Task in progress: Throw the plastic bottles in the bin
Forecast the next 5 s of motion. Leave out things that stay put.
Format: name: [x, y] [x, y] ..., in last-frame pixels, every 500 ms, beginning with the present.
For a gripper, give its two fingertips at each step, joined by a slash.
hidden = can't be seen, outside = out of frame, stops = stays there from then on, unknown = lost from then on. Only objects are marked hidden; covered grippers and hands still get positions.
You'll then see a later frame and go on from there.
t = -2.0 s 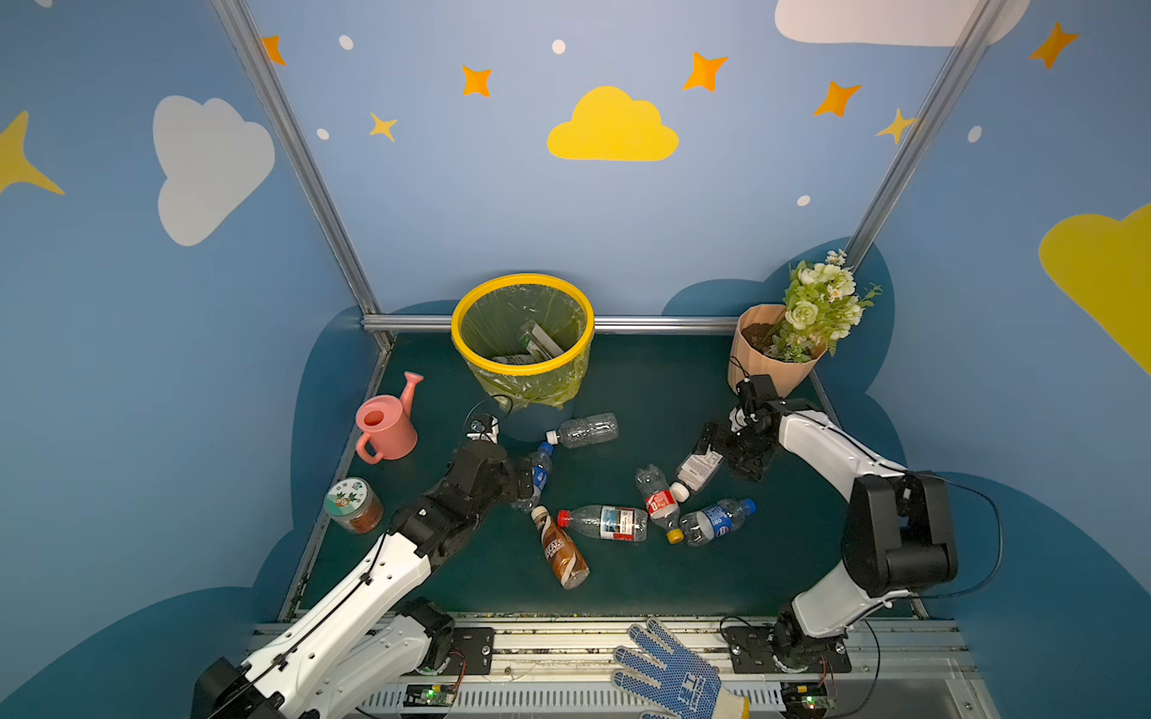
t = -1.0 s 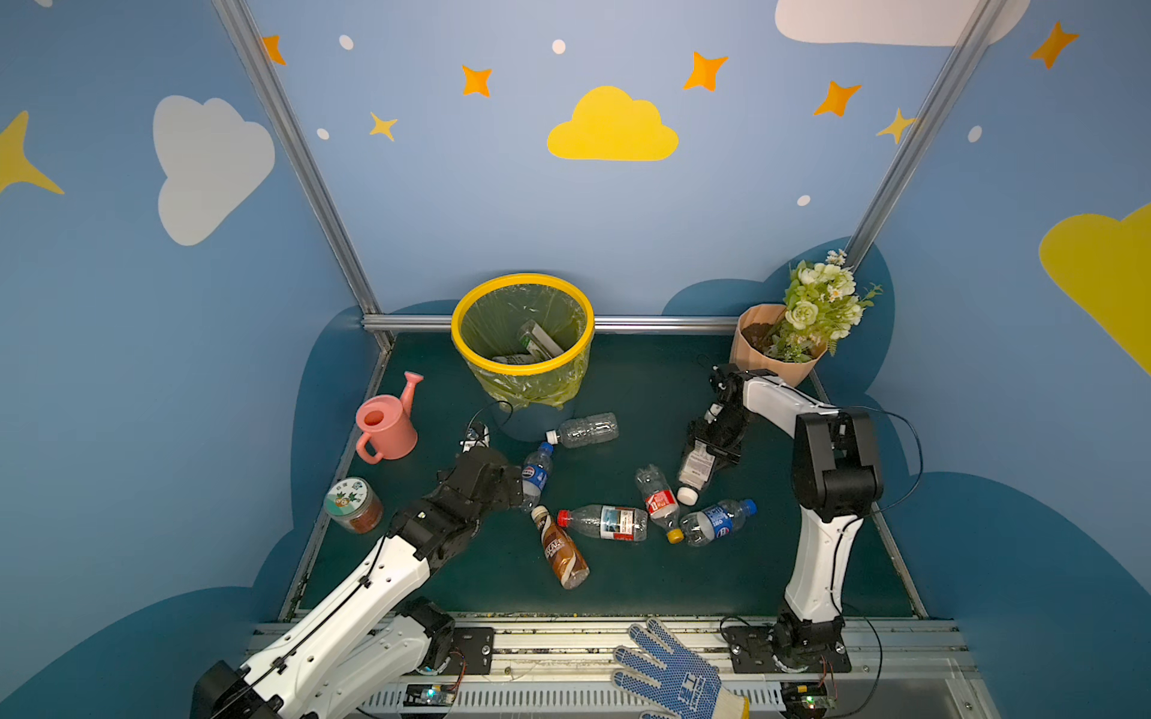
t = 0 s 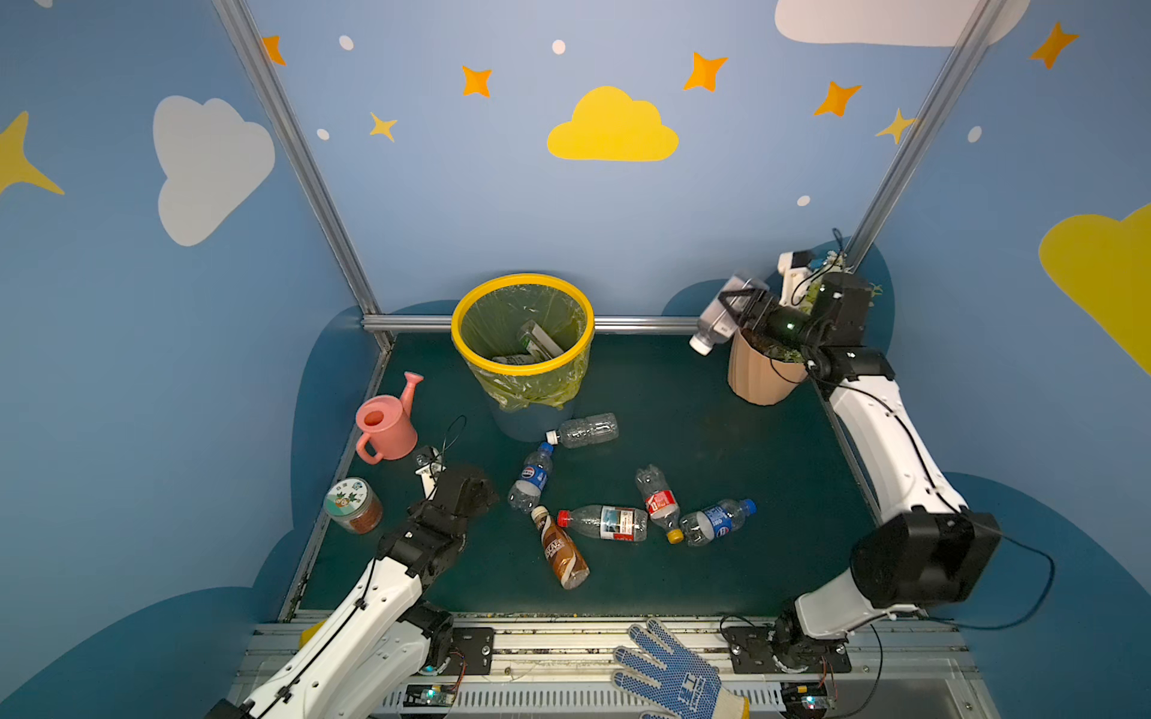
white-label bottle with white cap: [725, 313] [626, 223] [532, 342] stops
brown coffee bottle: [561, 548] [561, 548] [561, 548] [561, 548] [561, 548] [561, 548] [561, 548] [560, 546] [557, 543] [548, 517] [510, 392]
left gripper: [489, 476]/[495, 502] [493, 476]/[498, 502] [495, 473]/[502, 496] [516, 467]/[522, 493] [529, 471]/[535, 497] [541, 475]/[549, 502] [562, 516]/[543, 541] [569, 532]/[541, 552] [570, 534]/[541, 550] [563, 516]/[534, 526] [531, 410]/[501, 412]
right gripper: [721, 295]/[739, 325] [622, 210]/[644, 252] [584, 275]/[610, 302] [669, 295]/[692, 331] [679, 347]/[704, 376] [689, 399]/[716, 421] [690, 408]/[721, 430] stops

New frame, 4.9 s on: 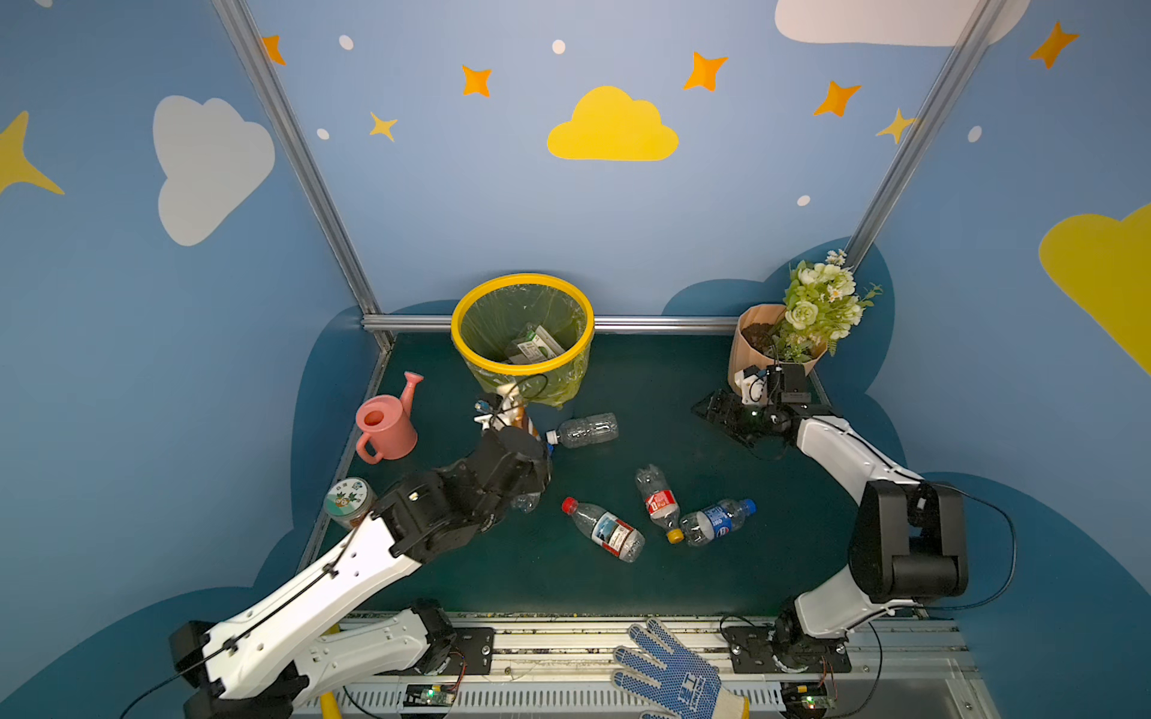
brown coffee bottle: [516, 419] [520, 306] hidden [502, 327] stops
clear bottle with red cap: [606, 530] [606, 530] [606, 530] [606, 530] [606, 530] [606, 530] [606, 531] [606, 531] [607, 511] [620, 436] [649, 311]
left gripper: [534, 435]/[505, 437] [543, 333]/[503, 332] [549, 314]/[512, 315] [527, 333]/[510, 349] [495, 380]/[501, 406] [474, 409]/[488, 439] [460, 427]/[476, 457] [460, 430]/[475, 460] [459, 431]/[475, 461] [462, 435]/[477, 466] [473, 442]/[486, 473]
right gripper: [692, 408]/[723, 430] [695, 405]/[725, 427] [702, 403]/[731, 425] [692, 406]/[722, 426] [631, 439]/[659, 452] [602, 485]/[629, 486] [592, 526]/[619, 516] [593, 535]/[620, 520] [598, 517]/[622, 502] [609, 445]/[634, 443] [628, 327]/[655, 365]

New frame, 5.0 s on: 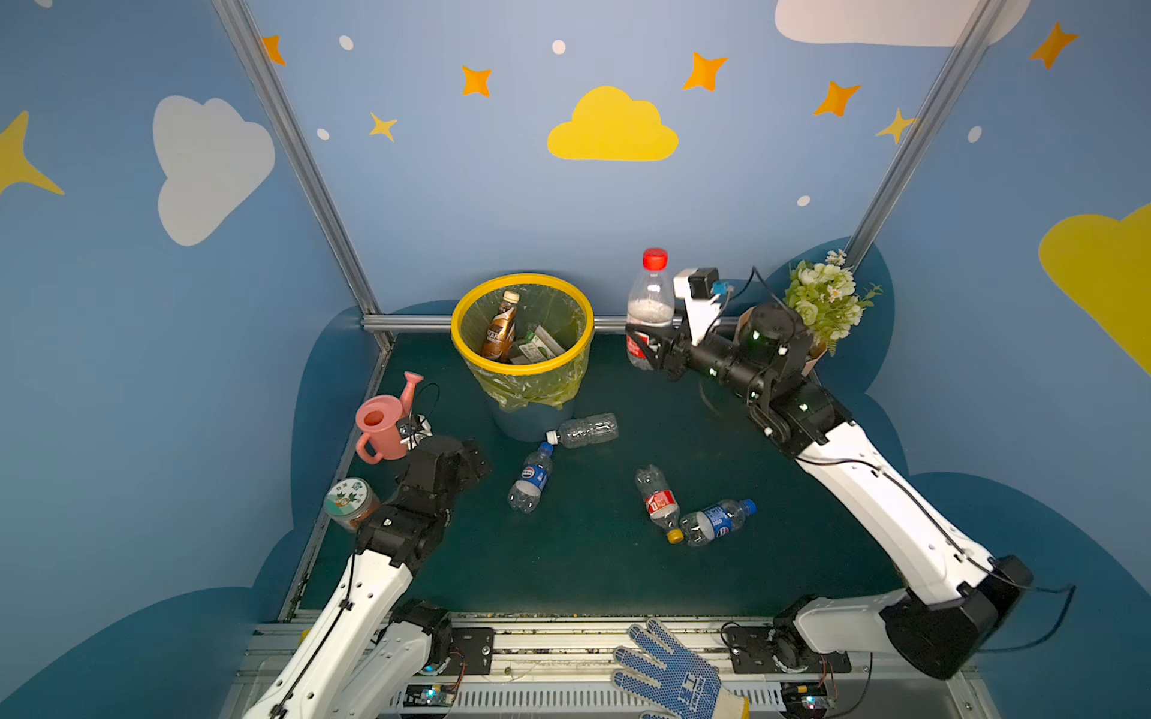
clear bottle with red cap: [649, 311] [592, 332] [535, 353] [523, 358] [523, 358] [523, 358] [523, 358] [523, 358] [523, 358] hidden [523, 358]
blue-label bottle with blue cap: [530, 476] [530, 476] [530, 476] [530, 476] [532, 477] [538, 482] [527, 465] [497, 389] [514, 328] [544, 340] [543, 342]
left gripper: [473, 442]/[486, 473] [486, 445]/[498, 476] [499, 449]/[510, 479] [520, 462]/[541, 484] [519, 473]/[552, 484] [523, 481]/[555, 490] [513, 474]/[544, 481] [483, 412]/[516, 414] [501, 343]/[529, 353] [536, 356]/[547, 389] [568, 395]/[567, 435]
right gripper: [628, 327]/[655, 365] [651, 308]/[677, 351] [675, 288]/[700, 337] [703, 355]/[716, 384] [724, 376]/[732, 403] [723, 374]/[731, 401] [719, 373]/[730, 398] [714, 373]/[728, 397] [719, 373]/[731, 399] [725, 379]/[733, 407] [724, 401]/[735, 425]

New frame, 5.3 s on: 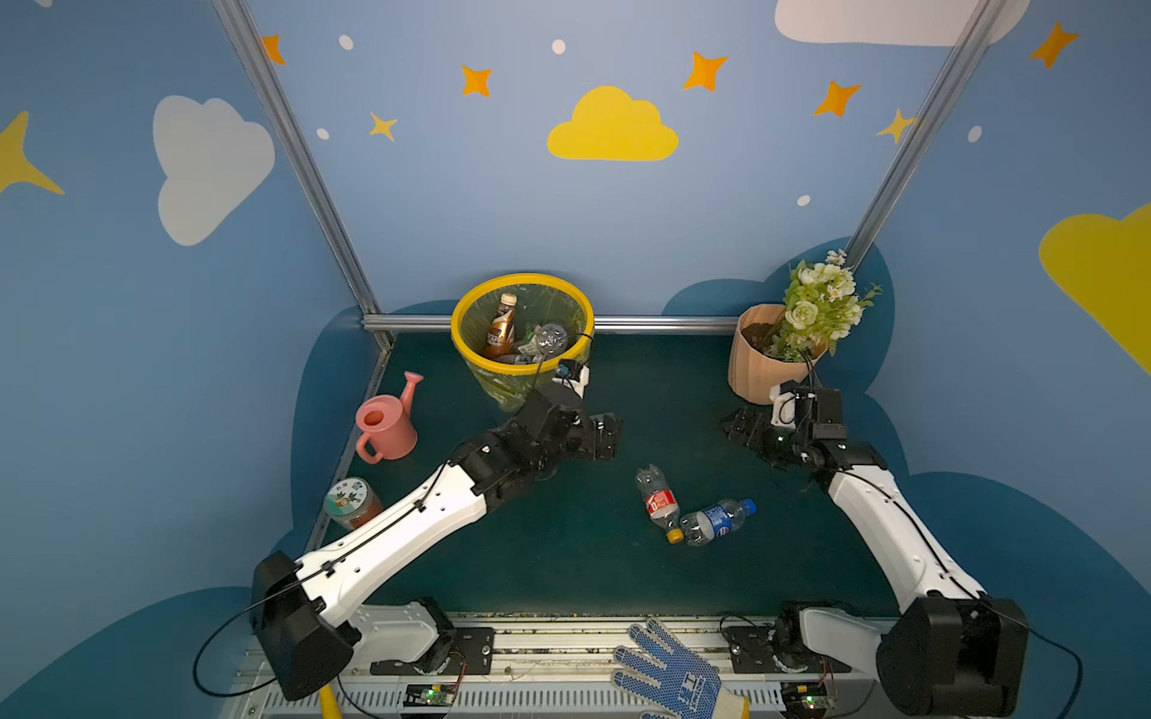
red-label bottle with yellow cap: [658, 502] [658, 502] [656, 502] [653, 498] [650, 463] [606, 364] [518, 299] [506, 319] [510, 329] stops
left gripper: [615, 419]/[613, 453] [639, 479]/[670, 477] [639, 495]/[674, 488] [638, 498]/[669, 493] [636, 467]/[666, 465] [588, 379]/[625, 382] [501, 322]/[546, 328] [512, 332]/[540, 355] [519, 372]/[527, 411] [509, 404]/[514, 433] [491, 404]/[498, 443]
right gripper: [721, 422]/[739, 442] [740, 432]/[760, 452] [749, 433]/[769, 454] [755, 433]/[775, 455] [755, 433]/[775, 455] [746, 431]/[766, 452] [728, 426]/[748, 448] [730, 437]/[752, 461] [718, 473]/[745, 500] [710, 500]/[740, 530] [704, 498]/[731, 523]

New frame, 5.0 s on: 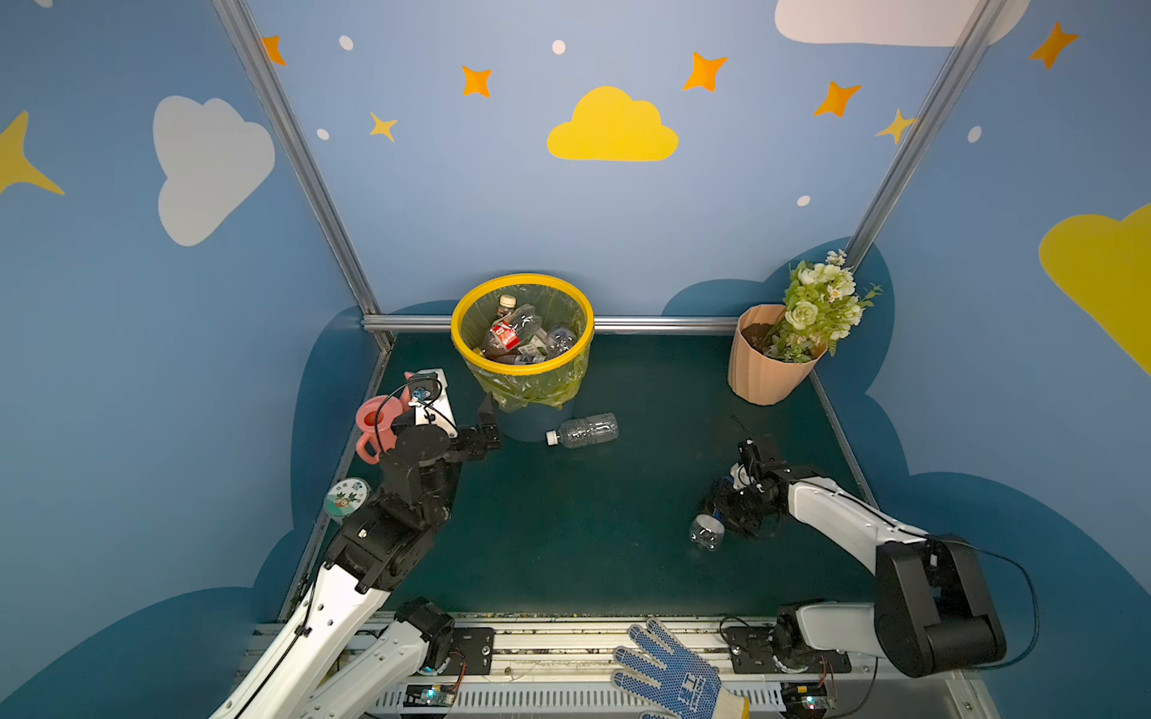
blue-label bottle with blue cap: [718, 516] [678, 455] [665, 351] [619, 244] [508, 313] [486, 330] stops
left gripper: [491, 403]/[498, 442] [491, 419]/[500, 457] [493, 453]/[498, 484] [491, 457]/[498, 487] [492, 454]/[500, 484] [547, 457]/[550, 490] [598, 449]/[601, 487] [610, 427]/[617, 477] [593, 414]/[608, 469] [591, 419]/[605, 464] [588, 413]/[604, 455]
right gripper: [707, 502]/[734, 527] [667, 448]/[689, 467] [647, 359]/[673, 388] [599, 253]/[626, 293] [600, 285]/[629, 318] [652, 344]/[671, 372] [690, 385]/[703, 410] [705, 402]/[717, 426] [714, 406]/[724, 430] [722, 407]/[731, 430] [724, 410]/[734, 432]

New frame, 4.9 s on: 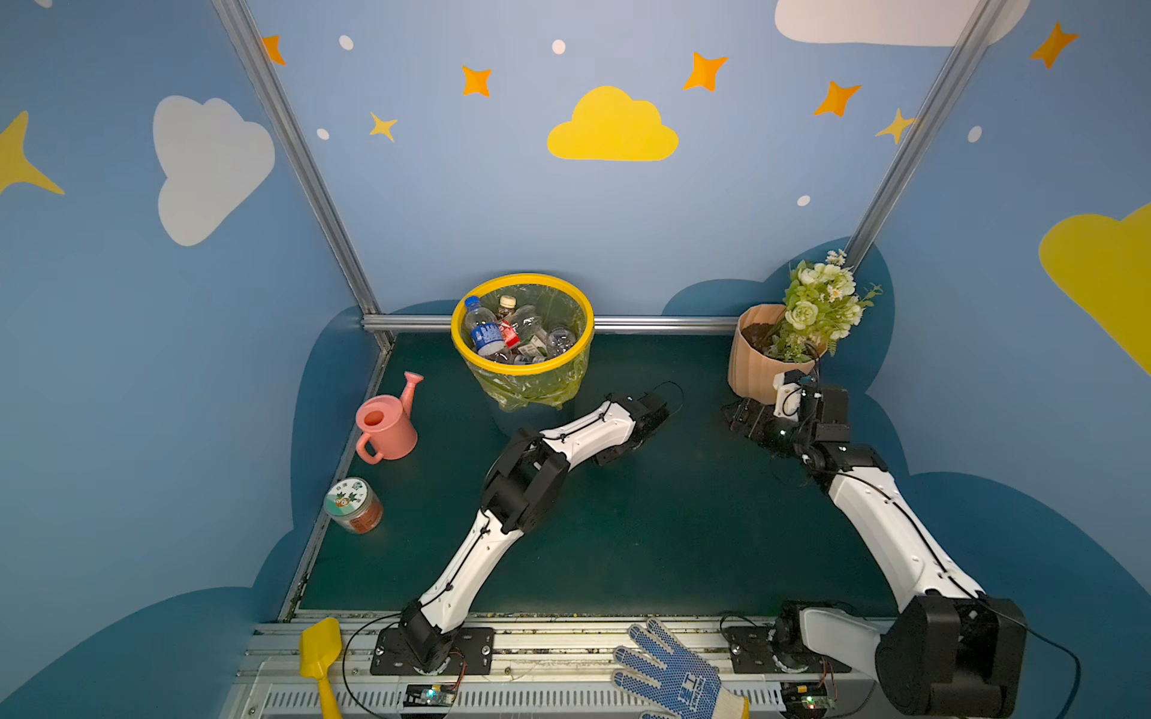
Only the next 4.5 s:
clear unlabelled bottle: hidden hidden [505, 340] [525, 306] [527, 309] [524, 319] stops
left gripper: [588, 419]/[602, 460] [589, 392]/[608, 433] [514, 349]/[562, 369] [504, 324]/[552, 332] [504, 323]/[541, 340] [496, 377]/[513, 404] [478, 426]/[482, 456] [467, 446]/[472, 470] [469, 443]/[475, 466] [473, 437]/[480, 461]
right gripper: [723, 410]/[734, 431] [726, 411]/[735, 433] [727, 410]/[737, 433] [727, 410]/[739, 433] [725, 410]/[739, 433] [727, 417]/[737, 443] [727, 434]/[732, 462] [723, 447]/[727, 474] stops

